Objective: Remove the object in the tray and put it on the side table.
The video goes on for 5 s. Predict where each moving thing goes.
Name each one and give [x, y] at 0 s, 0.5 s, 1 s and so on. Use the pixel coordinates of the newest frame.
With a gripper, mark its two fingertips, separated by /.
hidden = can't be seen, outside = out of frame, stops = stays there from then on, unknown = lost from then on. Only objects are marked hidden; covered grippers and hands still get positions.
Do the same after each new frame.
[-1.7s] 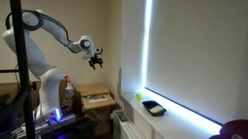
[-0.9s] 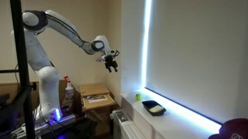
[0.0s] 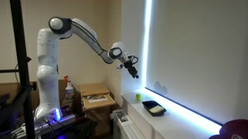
yellow sponge: [156, 110] [156, 110] [156, 110] [156, 110] [156, 110] [156, 110] [156, 110] [157, 110] [157, 106] [155, 98] [146, 88]
gripper: [138, 78]/[135, 78] [142, 81]/[140, 80] [150, 93]/[150, 92] [155, 102]/[155, 101] [155, 105]/[155, 104] [155, 105]/[155, 105] [156, 108]/[155, 108] [156, 111]/[155, 110] [156, 109]/[156, 109] [155, 98]/[155, 97] [144, 88]/[144, 88]

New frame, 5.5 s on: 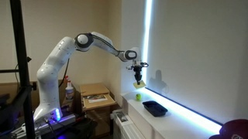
yellow sponge: [139, 85] [128, 85] [116, 86] [109, 88] [96, 85] [92, 85] [91, 86] [91, 87] [90, 88] [91, 90] [90, 91]
gripper: [139, 85]/[139, 85] [128, 90]/[127, 90] [112, 87]/[111, 87] [111, 88]/[110, 88] [95, 85]/[95, 85] [92, 83]/[92, 83] [89, 85]/[88, 85] [90, 86]/[89, 86] [91, 86]/[90, 86] [91, 88]/[89, 88] [92, 84]/[86, 83]

